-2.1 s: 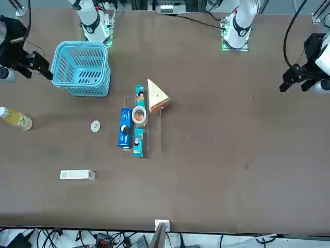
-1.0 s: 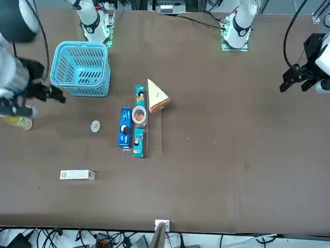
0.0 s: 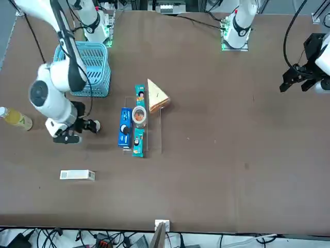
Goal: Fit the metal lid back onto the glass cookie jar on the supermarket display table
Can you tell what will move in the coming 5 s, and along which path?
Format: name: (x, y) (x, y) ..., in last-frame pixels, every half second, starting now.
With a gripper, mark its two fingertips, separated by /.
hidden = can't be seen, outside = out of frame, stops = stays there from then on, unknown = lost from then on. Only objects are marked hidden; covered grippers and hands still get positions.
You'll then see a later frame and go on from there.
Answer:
left gripper: (96, 132)/(80, 132) (103, 132)/(89, 132) (104, 128)/(91, 129) (103, 128)/(91, 128) (103, 127)/(90, 128) (101, 128)/(89, 129) (100, 128)/(90, 128) (100, 127)/(91, 128) (99, 127)/(92, 127) (97, 127)/(94, 127) (95, 127)/(91, 128)

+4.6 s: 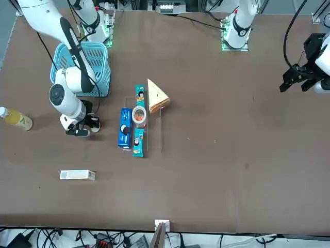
round metal jar lid: (95, 126) (92, 128) (96, 125) (108, 121) (123, 118) (136, 116) (141, 115) stops
left gripper: (97, 127)/(94, 127) (94, 128)/(90, 128) (99, 125)/(94, 125) (111, 121)/(107, 120) (126, 119)/(122, 117) (139, 117)/(134, 115) (143, 116)/(139, 114) stops

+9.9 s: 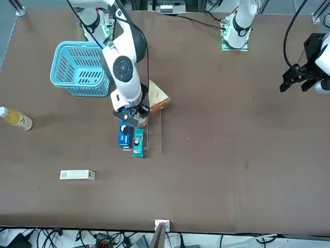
left gripper: (146, 116)/(135, 112) (145, 115)/(133, 111) (132, 109)/(118, 105) (105, 100)/(88, 95) (79, 90)/(59, 86) (57, 79)/(35, 75) (51, 72)/(27, 70) (54, 73)/(30, 72) (55, 77)/(32, 76) (54, 81)/(32, 80) (53, 81)/(31, 80)

